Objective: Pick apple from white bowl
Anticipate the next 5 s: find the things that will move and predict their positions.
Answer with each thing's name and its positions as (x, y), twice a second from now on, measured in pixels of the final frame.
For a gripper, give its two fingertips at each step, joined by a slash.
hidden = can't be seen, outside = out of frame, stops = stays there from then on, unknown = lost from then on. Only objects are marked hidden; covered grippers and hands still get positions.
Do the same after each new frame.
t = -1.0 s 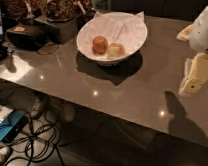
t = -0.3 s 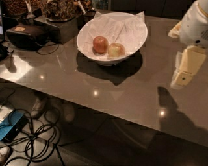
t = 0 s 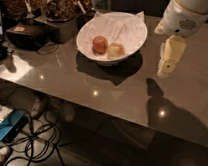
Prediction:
robot gripper with yellow fingers: (162, 76)/(156, 32) (159, 74)/(156, 30) (149, 66)/(151, 26) (141, 58)/(144, 22) (134, 53)/(138, 21) (129, 50)/(133, 20) (123, 48)/(128, 20) (120, 49)/(124, 23) (118, 52)/(121, 26) (116, 54)/(119, 30) (114, 56)/(117, 33)

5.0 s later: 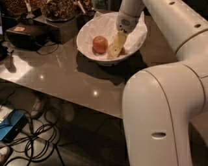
yellow-red apple: (116, 51) (116, 51) (116, 51) (116, 51) (116, 51) (116, 51) (116, 50) (117, 48) (116, 52) (110, 52) (104, 52)
robot gripper with yellow fingers: (114, 56)/(117, 33) (114, 58)/(117, 35) (114, 59)/(117, 39) (115, 60)/(118, 42) (115, 59)/(117, 43) (115, 59)/(117, 45) (115, 58)/(118, 43) (117, 59)/(119, 41) (117, 64)/(118, 42) (112, 65)/(112, 41) (107, 66)/(105, 40)

